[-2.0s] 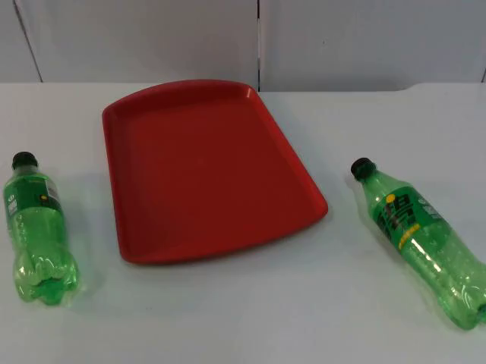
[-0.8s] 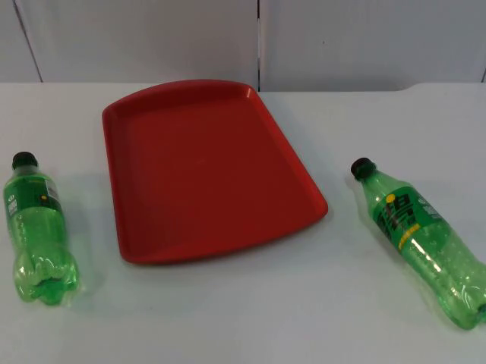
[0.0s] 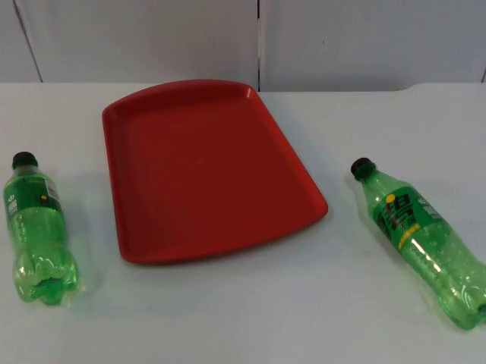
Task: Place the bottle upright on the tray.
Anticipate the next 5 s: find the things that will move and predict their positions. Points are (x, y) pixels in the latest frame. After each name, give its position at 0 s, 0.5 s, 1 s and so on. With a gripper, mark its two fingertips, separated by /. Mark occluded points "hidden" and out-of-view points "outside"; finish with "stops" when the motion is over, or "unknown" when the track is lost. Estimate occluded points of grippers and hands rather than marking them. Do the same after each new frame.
robot's left gripper: outside outside outside outside outside outside outside outside/(19, 104) outside/(34, 153) outside/(54, 177) outside/(60, 195)

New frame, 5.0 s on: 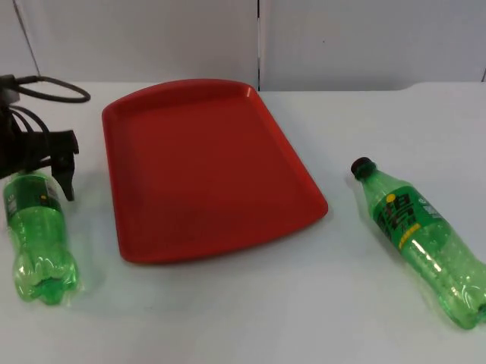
green plastic soda bottle: (38, 227) (38, 227) (35, 228) (35, 224) (37, 137) (46, 15) (92, 8) (139, 0) (153, 27) (158, 49) (161, 70)
robot's left gripper: outside/(60, 195) (1, 228)/(70, 211) (3, 226)/(69, 210) (20, 225)/(57, 216) (50, 129)/(83, 117) outside outside outside outside (152, 36)/(177, 39) (156, 36)/(181, 41)

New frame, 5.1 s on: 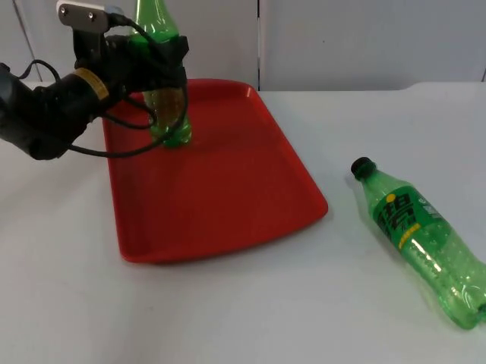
robot's left gripper: (158, 36)/(183, 42) (157, 26)/(195, 36) (168, 41)/(202, 54) (138, 66)/(165, 82) (99, 104)/(116, 119) (68, 37)/(84, 31) outside stops

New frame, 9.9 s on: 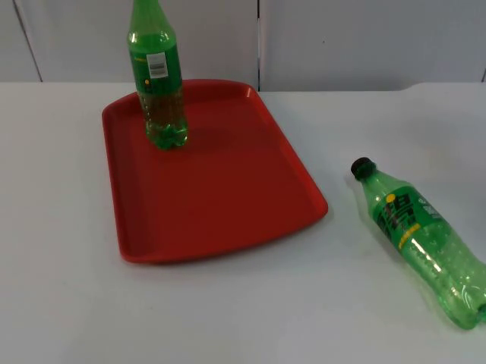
green plastic soda bottle: (424, 242) (424, 242) (424, 242) (424, 242) (424, 242) (421, 223) (403, 129) (385, 34) (331, 5) (326, 8) (291, 42)
robot's right gripper: outside (410, 127)/(477, 110) (379, 191)/(442, 175) (364, 224)/(426, 212) (362, 233)/(422, 221) (378, 233)/(411, 226) (384, 207)/(418, 199) (340, 1)/outside outside outside outside

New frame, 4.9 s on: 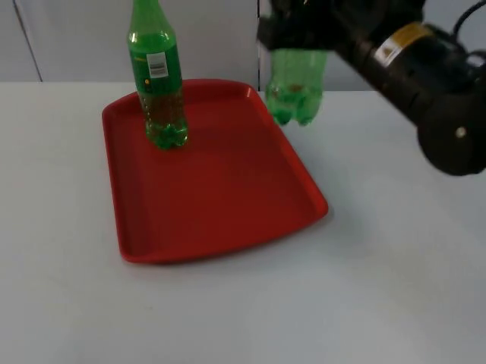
green plastic soda bottle: (300, 38) (256, 56) (231, 71) (232, 81) (233, 91) stops
robot's right gripper: outside (209, 4)/outside (203, 47)/(233, 36) (203, 58)/(233, 46) (205, 76)/(234, 62) (205, 76)/(234, 62) (203, 76)/(235, 62) (199, 96)/(238, 79) (211, 119)/(248, 105) (223, 133)/(260, 114) (249, 140)/(287, 118)

